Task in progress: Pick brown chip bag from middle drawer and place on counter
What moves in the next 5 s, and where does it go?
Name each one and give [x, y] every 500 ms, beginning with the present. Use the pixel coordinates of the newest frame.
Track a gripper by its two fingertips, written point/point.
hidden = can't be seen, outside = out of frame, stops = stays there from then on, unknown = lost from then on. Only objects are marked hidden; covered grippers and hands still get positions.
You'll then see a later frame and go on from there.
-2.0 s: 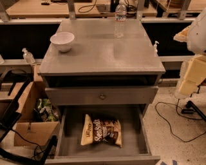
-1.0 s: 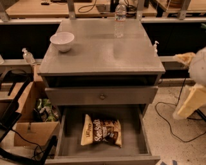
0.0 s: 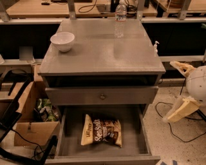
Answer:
robot gripper: [170, 63]/[163, 120] [160, 71]/[152, 123] [145, 83]/[134, 126] [142, 89]/[131, 129] [137, 96]/[126, 132] [125, 104]/[115, 138] [116, 109]/[106, 141] [110, 115]/[102, 142] [104, 122]/[98, 140] [102, 125]/[98, 137] [101, 127]/[98, 136]

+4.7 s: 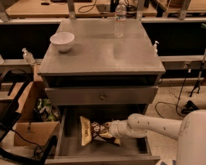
brown chip bag: [100, 132] [99, 133] [99, 135] [99, 136] [104, 128] [107, 119] [109, 111] [114, 97] [125, 75] [131, 60] [134, 41]
robot gripper: [101, 126]/[98, 135] [101, 127]/[98, 136] [101, 128]/[98, 137] [101, 128]/[98, 138] [106, 120]/[102, 129] [110, 111]/[105, 121] [112, 102]/[107, 112] [116, 88]/[111, 97] [126, 65]/[121, 75] [130, 51]/[126, 59] [133, 32]/[130, 40]

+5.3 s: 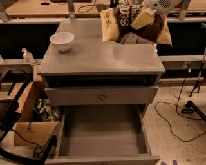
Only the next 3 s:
brown chip bag: [136, 26] [134, 26] [133, 27] [134, 33] [133, 37] [131, 40] [126, 47]
robot gripper: [135, 18]/[131, 25] [133, 18]/[130, 25] [133, 20]/[130, 27] [134, 25]/[131, 32] [134, 29]/[131, 36] [132, 31]/[129, 39] [129, 34]/[127, 43]

